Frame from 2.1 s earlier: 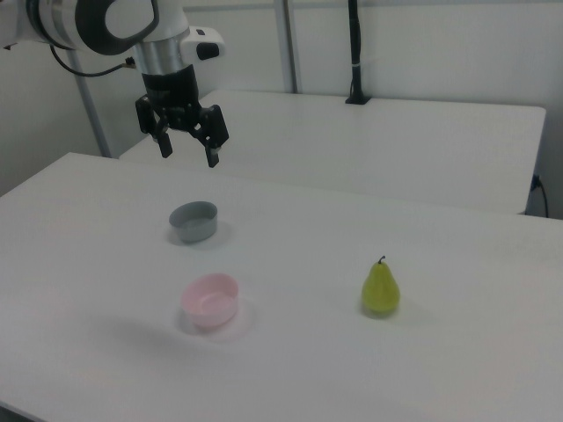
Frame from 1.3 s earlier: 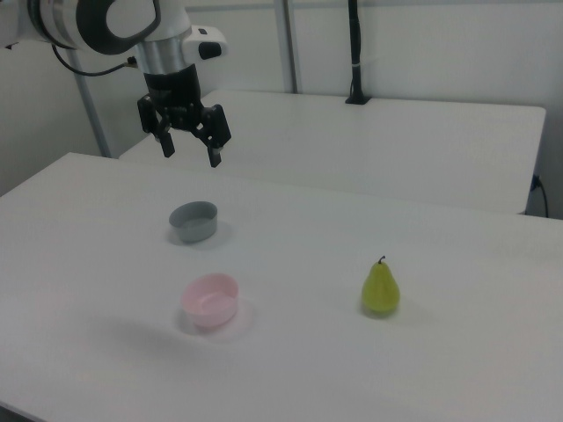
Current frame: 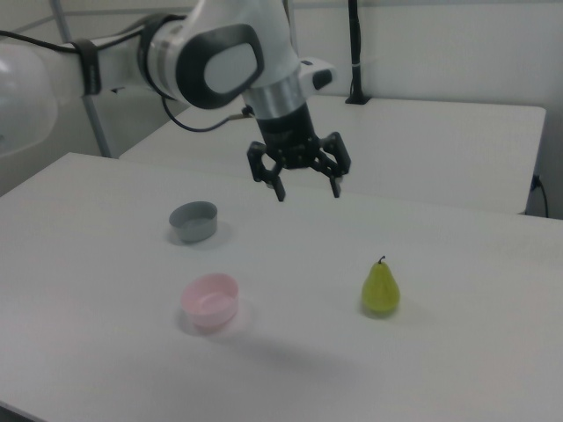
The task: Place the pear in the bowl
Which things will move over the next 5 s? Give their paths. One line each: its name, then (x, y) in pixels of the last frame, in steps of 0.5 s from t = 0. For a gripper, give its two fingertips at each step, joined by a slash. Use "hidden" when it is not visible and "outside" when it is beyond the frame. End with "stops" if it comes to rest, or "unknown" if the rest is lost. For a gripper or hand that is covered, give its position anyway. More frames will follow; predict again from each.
green pear: (381, 289) (381, 289) (381, 289) (382, 288) (383, 287) (382, 282) (376, 270) (362, 253) (307, 214) (253, 184) (200, 170)
gripper: (335, 193)/(284, 197) (371, 232)/(324, 233) (387, 268)/(344, 262) (398, 278)/(356, 272) (402, 283)/(365, 278) (399, 278)/(374, 275) (399, 273)/(375, 270) (381, 247)/(356, 244) (324, 198)/(297, 196) (271, 177)/(245, 175) (216, 163)/(190, 162)

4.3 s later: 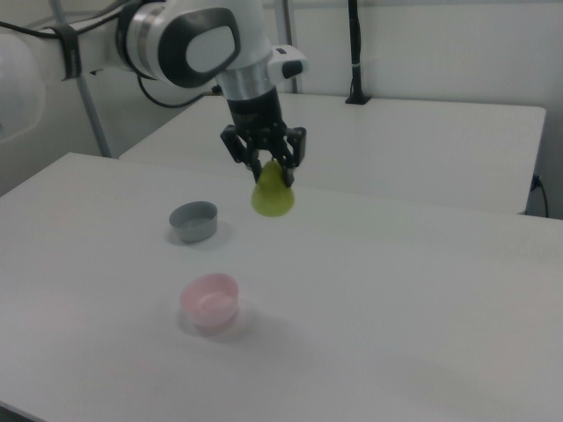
green pear: (273, 190) (220, 176) (188, 180) (186, 207) (195, 241) (203, 263) (209, 275) (215, 286) (215, 290) (214, 294) (213, 298)
gripper: (289, 183)/(262, 181) (238, 164)/(212, 163) (196, 170)/(171, 167) (200, 205)/(176, 203) (207, 235)/(184, 233) (221, 263)/(198, 262) (228, 272)/(205, 271) (230, 279)/(207, 278) (237, 277)/(205, 276) (245, 258)/(205, 256) (236, 212)/(195, 208)

